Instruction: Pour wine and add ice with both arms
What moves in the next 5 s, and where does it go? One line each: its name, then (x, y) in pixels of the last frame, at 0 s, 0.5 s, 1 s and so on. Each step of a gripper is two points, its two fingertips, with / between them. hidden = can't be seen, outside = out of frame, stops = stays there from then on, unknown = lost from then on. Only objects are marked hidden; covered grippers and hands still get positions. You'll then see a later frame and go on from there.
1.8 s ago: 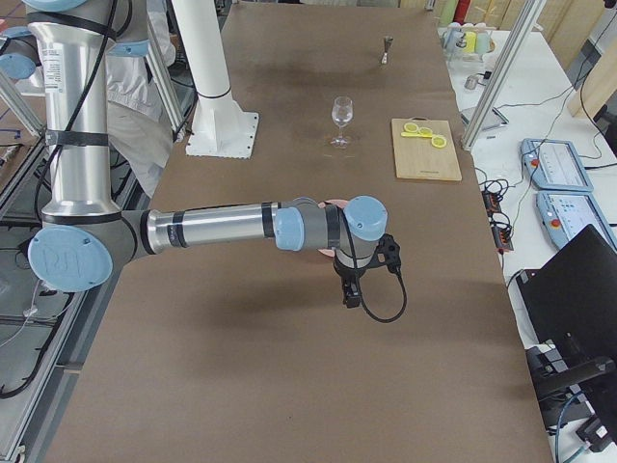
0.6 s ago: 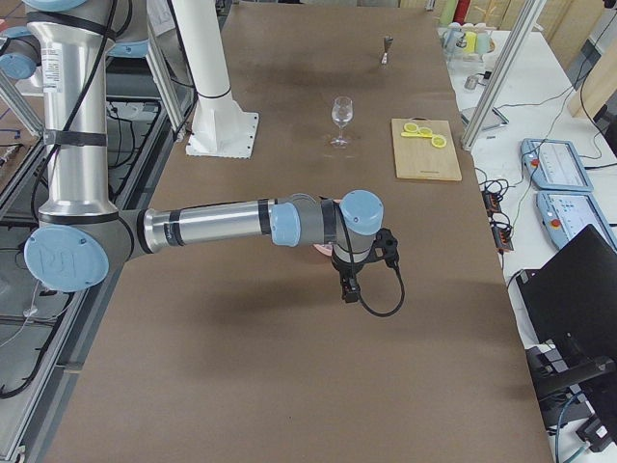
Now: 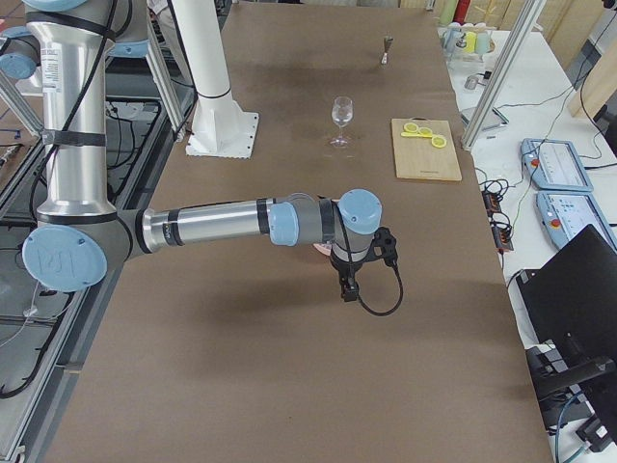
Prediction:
robot's left gripper: outside outside outside (375, 11)/(370, 18) (374, 25)/(370, 32) (375, 30)/(371, 38) (377, 37)/(374, 46) (379, 44)/(376, 54) (381, 47)/(380, 55) (383, 46)/(383, 54) (385, 45)/(385, 54)
robot's right gripper: (337, 265)/(345, 296) (341, 261)/(350, 292) (344, 254)/(354, 285) (344, 245)/(355, 276) stops

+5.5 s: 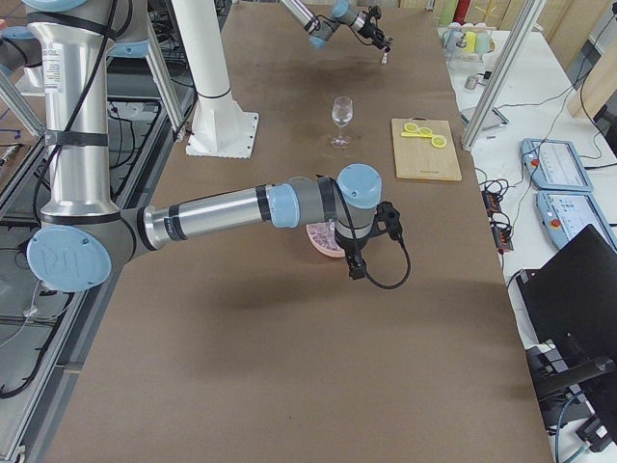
steel jigger: (387, 50) (387, 50) (387, 49) (389, 47) (391, 45) (392, 43) (393, 47) (392, 51) (384, 60) (374, 69) (366, 76)
robot's left gripper: (386, 45)/(387, 53) (388, 47)/(389, 54) (388, 49)/(389, 52) (390, 48)/(390, 51) (393, 47)/(392, 49) (394, 45)/(392, 47) (395, 51)/(393, 53) (394, 57)/(391, 59) (390, 63)/(386, 65) (381, 70)/(377, 73) (369, 82)/(365, 85)
robot's right gripper: (343, 244)/(353, 274) (343, 244)/(353, 274) (344, 242)/(355, 273) (345, 241)/(356, 271) (345, 241)/(356, 271) (347, 239)/(358, 269) (350, 229)/(360, 259) (352, 218)/(359, 249) (353, 215)/(359, 246) (354, 210)/(359, 241) (353, 208)/(357, 239)

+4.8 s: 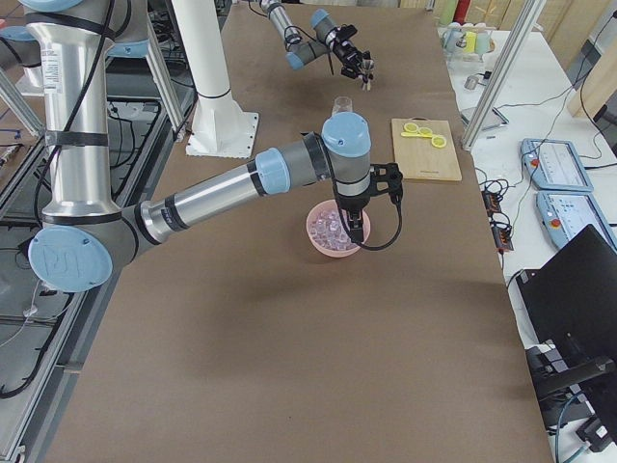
steel jigger: (367, 75) (363, 78) (360, 80) (357, 82) (357, 85) (358, 85) (359, 84) (360, 84) (363, 83) (365, 82) (371, 73)
robot's left gripper: (371, 81)/(367, 84) (368, 79)/(363, 83) (367, 82)/(362, 86) (362, 90)/(357, 94) (361, 91)/(357, 95) (362, 90)/(359, 93) (364, 88)/(361, 92) (366, 87)/(363, 91) (368, 86)/(366, 90) (371, 85)/(369, 88) (373, 83)/(370, 86)

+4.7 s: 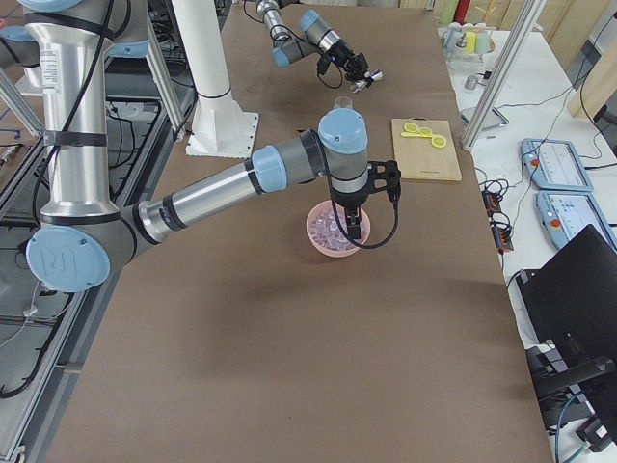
steel jigger: (366, 82) (374, 68) (382, 53) (390, 39) (395, 42) (399, 46) (403, 50) (402, 53) stops
robot's left gripper: (371, 85)/(369, 88) (376, 79)/(373, 83) (385, 68)/(381, 72) (393, 45)/(390, 49) (403, 47)/(402, 51) (405, 52)/(405, 55) (402, 54)/(403, 56) (401, 55)/(401, 58) (401, 55)/(401, 58) (401, 54)/(402, 59) (398, 50)/(400, 58)
robot's right gripper: (353, 205)/(356, 236) (353, 203)/(356, 234) (354, 200)/(356, 231) (356, 193)/(361, 224) (358, 188)/(364, 218) (360, 180)/(367, 209) (360, 177)/(368, 204) stops

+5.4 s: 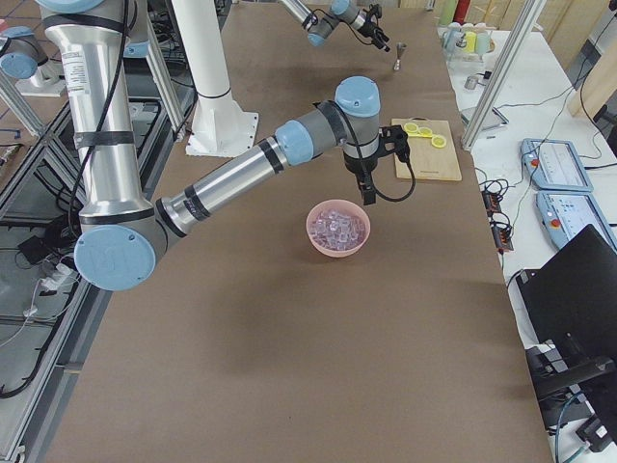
clear ice cube: (341, 231) (341, 231) (341, 231) (341, 231) (341, 219) (340, 207) (339, 188) (338, 138) (338, 102) (341, 103) (344, 105)
robot's left gripper: (385, 44)/(386, 53) (379, 27)/(378, 34) (373, 10)/(372, 16) (365, 7)/(361, 14) (366, 4)/(361, 11) stops
robot's right gripper: (359, 176)/(367, 203) (355, 186)/(360, 211) (344, 201)/(346, 224) (337, 209)/(339, 230) (334, 217)/(337, 233) (333, 223)/(334, 229) (340, 180)/(341, 186) (343, 119)/(342, 124) (338, 97)/(337, 102) (342, 92)/(341, 97) (345, 88)/(343, 101)

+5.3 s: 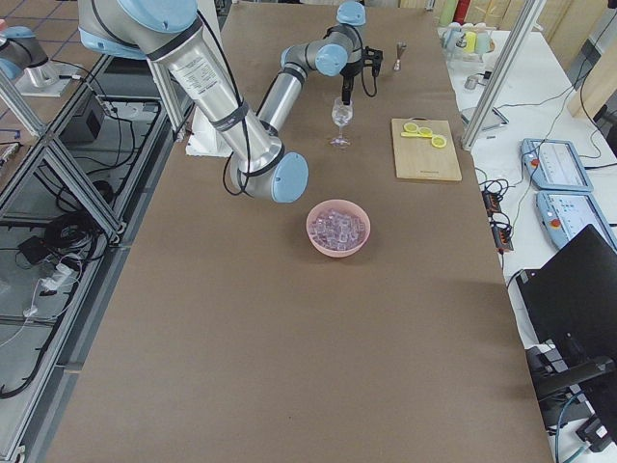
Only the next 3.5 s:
clear ice cube: (345, 106) hidden hidden (342, 120) stops
robot's right gripper: (349, 88)/(346, 106) (362, 128)/(364, 150) (372, 188)/(380, 212) (379, 250)/(393, 279) (373, 269)/(387, 300) (365, 273)/(378, 304) (366, 265)/(380, 295) (365, 263)/(380, 292)

